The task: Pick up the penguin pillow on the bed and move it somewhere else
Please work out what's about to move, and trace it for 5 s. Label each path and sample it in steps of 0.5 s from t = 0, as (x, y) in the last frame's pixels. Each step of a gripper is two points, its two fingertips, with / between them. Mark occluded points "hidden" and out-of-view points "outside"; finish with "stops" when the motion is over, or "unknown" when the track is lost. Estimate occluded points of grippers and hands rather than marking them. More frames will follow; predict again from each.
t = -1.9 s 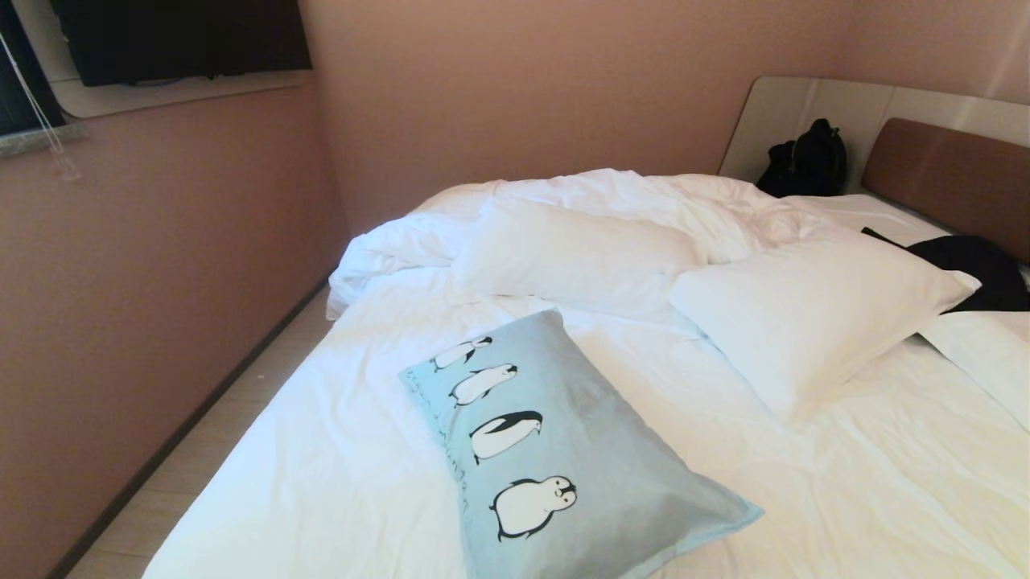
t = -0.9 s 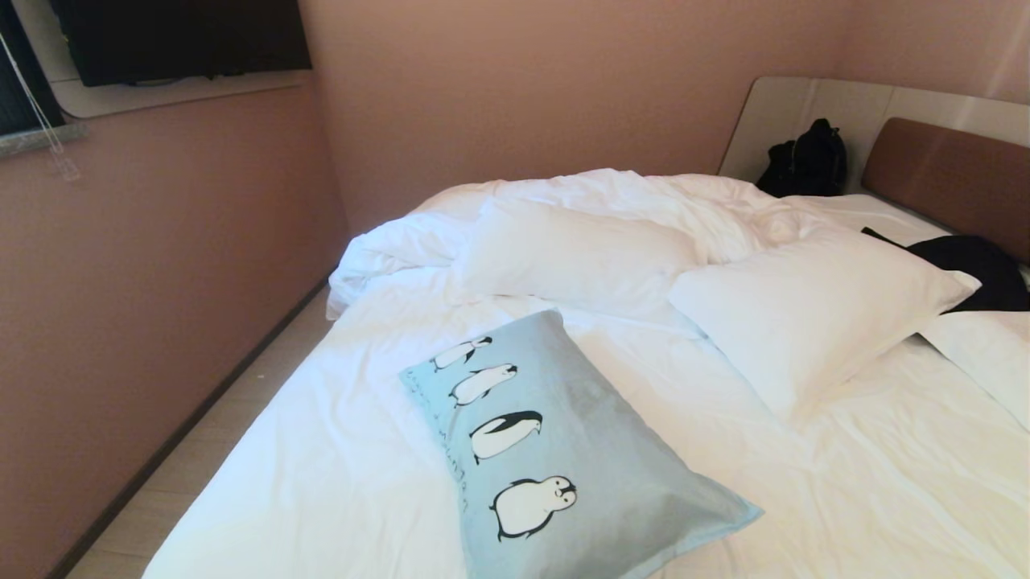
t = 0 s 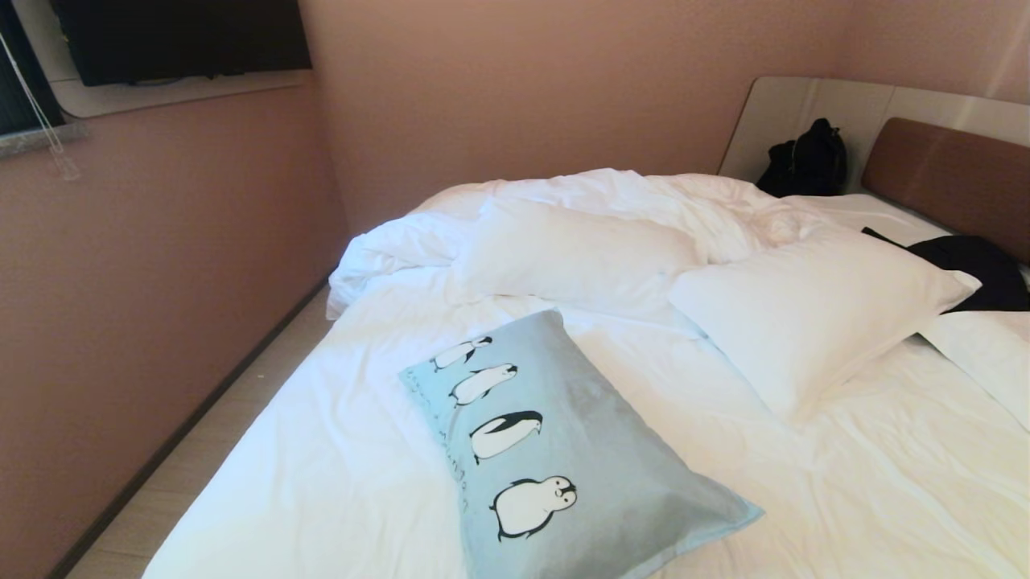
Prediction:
robot's right gripper: outside (924, 349)/(925, 349) (747, 296)/(748, 296) (640, 329)/(640, 329) (597, 365)/(597, 365) (564, 391)/(597, 380) (541, 422)/(589, 401) (536, 451)/(588, 426) (539, 476)/(589, 448) (542, 491)/(591, 460) (552, 493)/(585, 470)

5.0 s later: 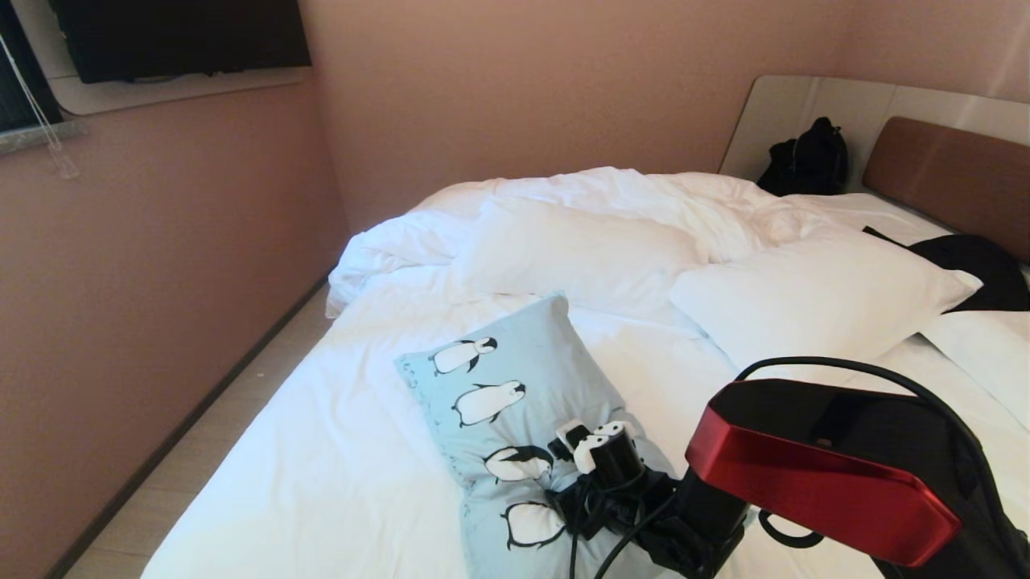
blue penguin pillow: (555, 460) (555, 460) (558, 456) (565, 447) (601, 414) (690, 335) (808, 273) (882, 249) (914, 248) (942, 254) (970, 273)
robot's right gripper: (552, 493)/(585, 470) (559, 481)/(576, 471) (564, 459)/(568, 457) (569, 411)/(570, 411) (609, 328)/(609, 328) (690, 249)/(691, 249) (821, 181)/(822, 181) (911, 148)/(912, 148) (952, 141)/(953, 141) (994, 148)/(995, 148) (1026, 171)/(1027, 171)

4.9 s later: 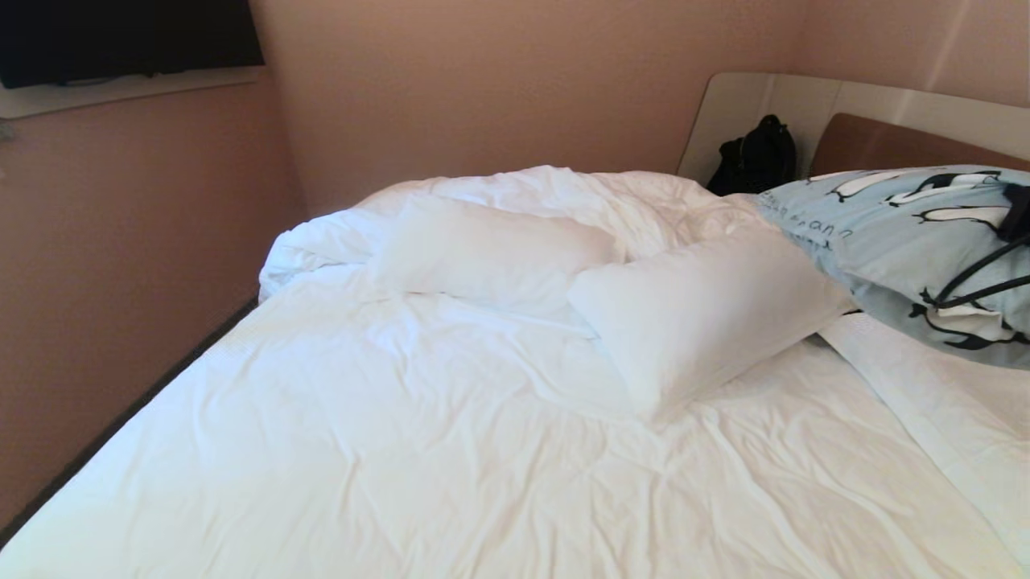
blue penguin pillow: (969, 270) (975, 288) (970, 311) (976, 324) (993, 360) (1007, 388) (1011, 408) (1003, 422) stops
robot's right gripper: (1021, 168)/(1022, 168) outside (1026, 227)/(1027, 227) outside outside outside outside outside outside (920, 212)/(920, 212) (812, 173)/(812, 173)

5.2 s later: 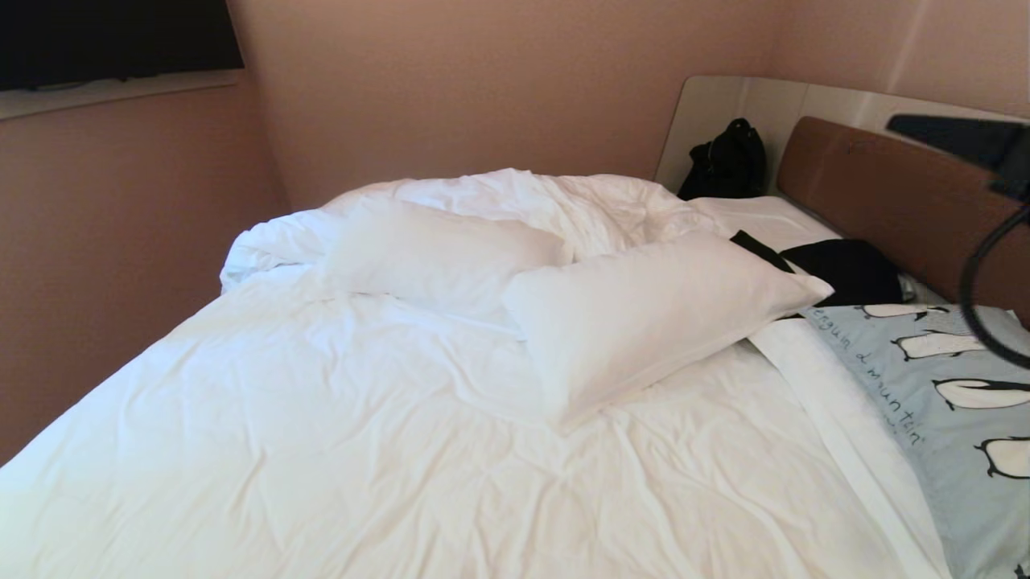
robot's right gripper: (897, 107)/(897, 107) outside outside outside outside outside outside outside outside stops

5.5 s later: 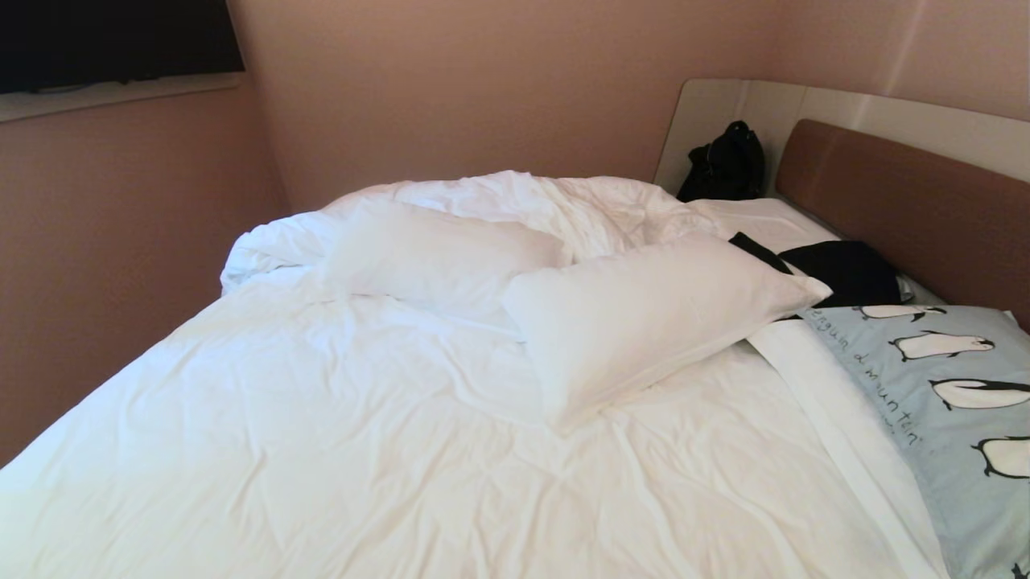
robot's right gripper: outside outside outside outside outside (962, 251)/(962, 251) (933, 238)/(933, 238) (961, 262)/(961, 262) (980, 276)/(981, 276) (1028, 298)/(1028, 298) outside

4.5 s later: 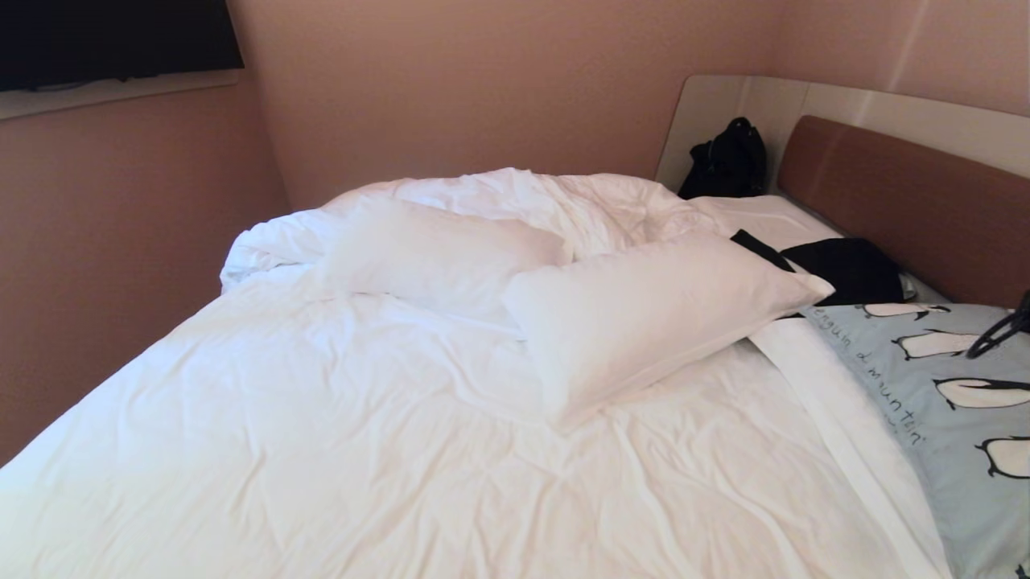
robot's right gripper: outside outside outside outside (1023, 384)/outside (996, 419)/outside (971, 439)/outside (978, 443)/(1024, 439) (1001, 433)/(1009, 432) (1021, 408)/(1027, 407) outside

